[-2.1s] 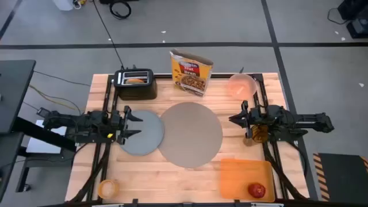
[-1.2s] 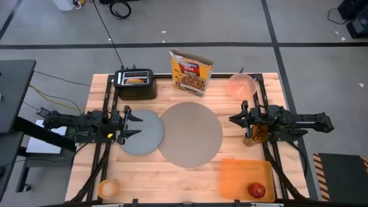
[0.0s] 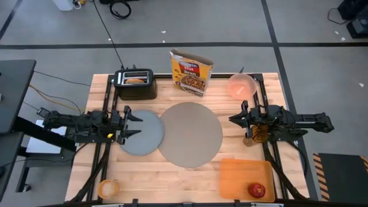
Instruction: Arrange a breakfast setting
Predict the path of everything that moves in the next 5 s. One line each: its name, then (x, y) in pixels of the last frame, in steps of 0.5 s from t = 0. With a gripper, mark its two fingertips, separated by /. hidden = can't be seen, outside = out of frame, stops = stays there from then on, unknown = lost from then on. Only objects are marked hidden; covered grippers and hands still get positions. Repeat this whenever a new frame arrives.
robot's left gripper: (143, 121)/(141, 131) (143, 120)/(141, 130) (139, 114)/(137, 123) (149, 106)/(150, 116) (153, 107)/(155, 117) (153, 108)/(155, 117) (154, 108)/(155, 115) stops
robot's right gripper: (229, 119)/(229, 118) (229, 119)/(229, 118) (229, 119)/(229, 118) (229, 118)/(229, 116) (233, 110)/(233, 109) (232, 105)/(232, 104) (242, 122)/(242, 122) (244, 124)/(244, 123) (257, 127)/(259, 122) (259, 127)/(261, 122) (255, 129)/(255, 124)

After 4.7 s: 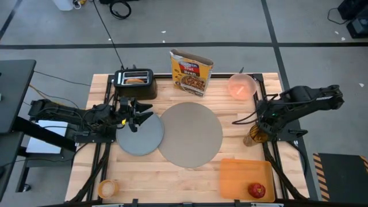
amber plastic cup: (256, 136) (256, 136) (256, 136) (252, 128) (247, 121) (246, 113) (248, 103) (251, 101) stops
robot's right gripper: (259, 127)/(261, 122) (253, 130)/(252, 125) (253, 132)/(250, 127) (251, 131)/(251, 131) (247, 124)/(247, 124) (253, 102)/(253, 102) (255, 98)/(255, 98) (260, 98)/(261, 98) (259, 97)/(264, 95) (260, 82)/(265, 80) (242, 79)/(246, 76)

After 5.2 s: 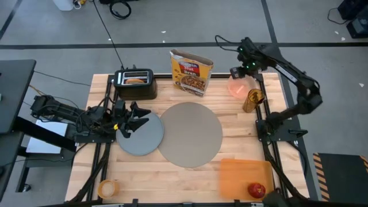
pink bowl: (242, 86) (242, 86) (242, 86) (243, 86) (246, 76) (244, 69) (228, 86) (203, 111) (185, 124) (190, 123) (191, 126)
robot's right gripper: (239, 76)/(245, 75) (227, 78)/(233, 78) (225, 84)/(229, 85) (227, 83)/(228, 83) (232, 68)/(233, 68) (230, 65)/(231, 66) (222, 89)/(222, 89) (200, 138)/(200, 138) (193, 140)/(193, 140) (198, 138)/(198, 137) (199, 142)/(198, 140)

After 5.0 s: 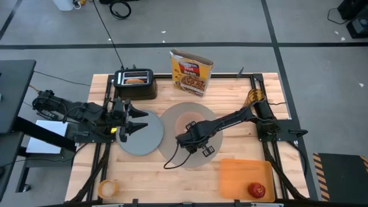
blue-gray plate: (140, 133) (140, 133) (140, 133) (140, 133) (140, 132) (143, 132) (150, 139) (158, 149) (160, 154) (162, 158) (161, 158)
robot's left gripper: (149, 115)/(148, 124) (151, 119)/(151, 128) (146, 139)/(149, 147) (152, 146)/(155, 152) (151, 147)/(155, 152) (153, 150)/(153, 151) (152, 161)/(152, 161) (153, 174)/(153, 175) (153, 180)/(153, 181) (154, 181)/(154, 182) (151, 182)/(150, 186)
robot's right gripper: (199, 142)/(198, 140) (196, 141)/(193, 135) (178, 130)/(177, 123) (171, 126)/(172, 119) (170, 122)/(171, 115) (174, 115)/(175, 108) (182, 111)/(183, 104) (183, 114)/(184, 106) (188, 130)/(188, 123) (205, 166)/(206, 159) (199, 169)/(199, 162)

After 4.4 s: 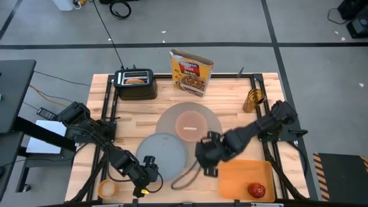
robot's left gripper: (154, 181)/(154, 182) (152, 182)/(151, 185) (151, 184)/(150, 187) (169, 168)/(169, 171) (170, 163)/(170, 166) (172, 159)/(172, 162) stops
robot's right gripper: (204, 161)/(205, 154) (199, 170)/(200, 163) (209, 162)/(210, 155) (241, 191)/(241, 183) (268, 195)/(264, 188) (264, 197)/(260, 191) (261, 194)/(258, 189) (265, 195)/(264, 192) (263, 195)/(262, 192) (263, 194)/(262, 193) (256, 185)/(255, 184)

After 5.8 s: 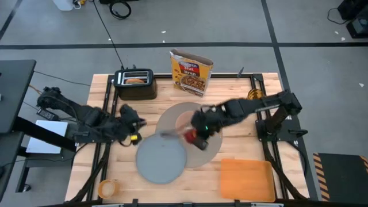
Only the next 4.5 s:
red apple: (191, 135) (179, 118) (166, 101) (170, 102) (171, 108) (172, 109) stops
robot's left gripper: (146, 120)/(147, 123) (140, 103)/(141, 106) (138, 95)/(140, 97) (136, 90)/(138, 92) (137, 87)/(139, 89) (137, 85)/(139, 88) (134, 106)/(134, 109) (134, 107)/(134, 109) (134, 104)/(134, 107) (130, 90)/(131, 92)
robot's right gripper: (196, 136)/(197, 135) (177, 104)/(177, 104) (167, 98)/(168, 98) (171, 100)/(171, 100) (171, 107)/(171, 106) (171, 108)/(172, 107) (172, 109)/(173, 109) (172, 110)/(173, 108) (167, 106)/(170, 102) (171, 84)/(174, 80)

